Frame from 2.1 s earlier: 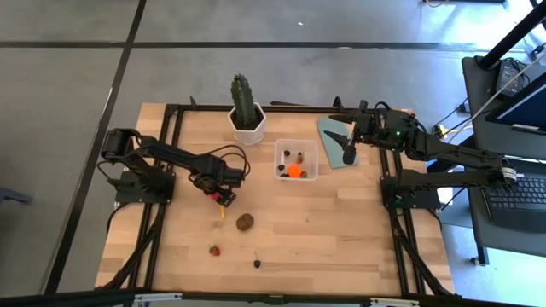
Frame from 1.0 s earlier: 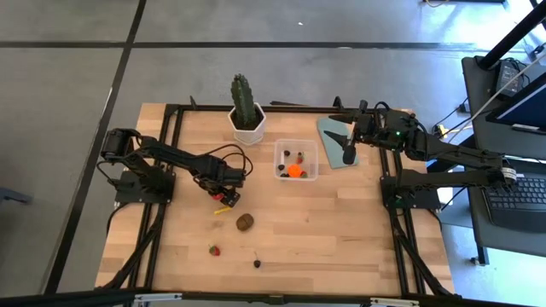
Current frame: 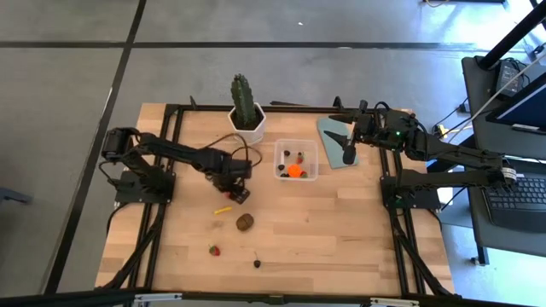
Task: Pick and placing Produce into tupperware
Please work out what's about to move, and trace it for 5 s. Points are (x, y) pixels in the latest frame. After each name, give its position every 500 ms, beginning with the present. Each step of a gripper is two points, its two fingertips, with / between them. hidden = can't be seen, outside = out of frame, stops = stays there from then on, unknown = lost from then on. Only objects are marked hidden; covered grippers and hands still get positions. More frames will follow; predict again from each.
red toy radish: (227, 193) (251, 179) (275, 166) (290, 158) (293, 158) stops
robot's left gripper: (230, 192)/(237, 197) (279, 147)/(284, 154) (294, 148)/(299, 156) (292, 153)/(297, 161) (292, 154)/(298, 164) (288, 163)/(291, 174) (258, 173)/(263, 185) (240, 203)/(249, 214) (238, 210)/(248, 224) stops
robot's right gripper: (324, 131)/(329, 117) (325, 130)/(329, 116) (325, 130)/(329, 116) (324, 131)/(329, 116) (324, 131)/(329, 117) (324, 131)/(329, 117) (324, 131)/(329, 117) (323, 130)/(328, 117) (314, 136)/(318, 124) stops

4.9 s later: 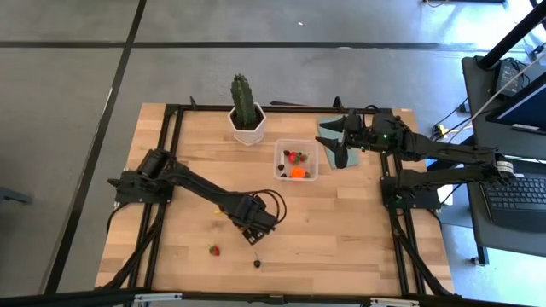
brown kiwi: hidden (243, 224) (241, 226) (241, 227) (241, 227) (244, 225) (247, 222) (250, 220) (278, 187) (294, 160) (292, 162)
robot's left gripper: (240, 214)/(249, 227) (242, 210)/(251, 223) (240, 215)/(249, 228) (238, 219)/(246, 232) (238, 219)/(246, 233) (240, 223)/(248, 236) (239, 224)/(246, 234) (247, 217)/(253, 228) (282, 176)/(288, 186) (292, 151)/(299, 160) (292, 157)/(299, 166)

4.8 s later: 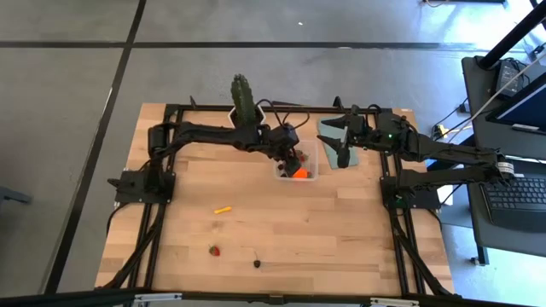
robot's left gripper: (292, 153)/(299, 163) (273, 181)/(277, 191) (266, 205)/(266, 219) (261, 227)/(261, 241) (264, 249)/(261, 263) (260, 256)/(257, 269) (260, 257)/(257, 269) (259, 259)/(258, 265) (268, 251)/(267, 256) (288, 196)/(288, 202) (286, 159)/(288, 165)

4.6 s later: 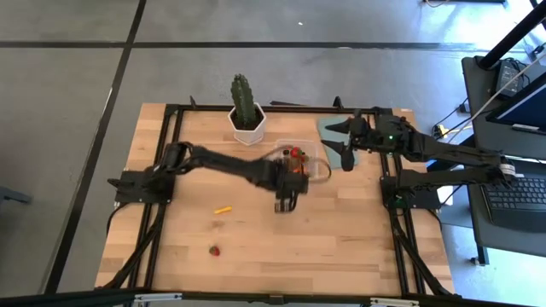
robot's left gripper: (289, 184)/(289, 190) (287, 160)/(289, 166) (291, 159)/(293, 165) (291, 154)/(294, 160) (282, 161)/(285, 170) (257, 181)/(259, 192) (235, 187)/(239, 202) (221, 203)/(226, 216) (217, 205)/(222, 215) (217, 207)/(221, 216) (219, 212)/(220, 214)

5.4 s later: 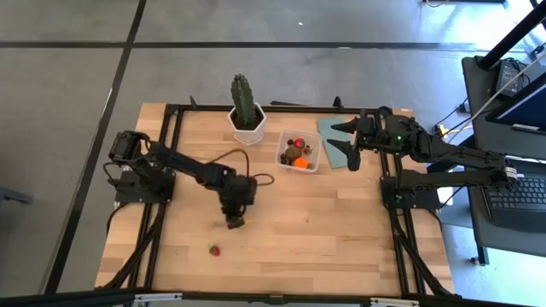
yellow baby corn: (243, 222) (282, 168) (299, 147) (301, 151) (303, 155) stops
robot's left gripper: (238, 225)/(238, 226) (292, 161)/(292, 162) (297, 145)/(297, 145) (295, 159)/(295, 159) (296, 156)/(298, 159) (283, 146)/(285, 153) (241, 167)/(242, 175) (217, 204)/(220, 218) (218, 230)/(216, 245) (218, 241)/(215, 256) (217, 243)/(214, 258)

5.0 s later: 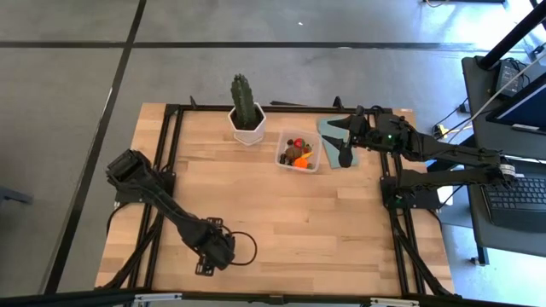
red strawberry: hidden hidden hidden hidden hidden (263, 216) (288, 173) (308, 140) hidden hidden hidden
robot's left gripper: (217, 243)/(214, 258) (216, 244)/(213, 258) (216, 244)/(215, 256) (216, 246)/(215, 253) (218, 249)/(217, 255) (291, 193)/(289, 197) (301, 135)/(303, 141) (306, 137)/(309, 142) (304, 150)/(307, 155) (303, 152)/(307, 158) (302, 147)/(304, 155)
robot's right gripper: (322, 136)/(327, 123) (322, 136)/(327, 123) (322, 136)/(327, 123) (322, 136)/(327, 123) (322, 135)/(327, 122) (325, 127)/(330, 113) (325, 125)/(331, 111) (325, 126)/(331, 112) (325, 129)/(330, 116) stops

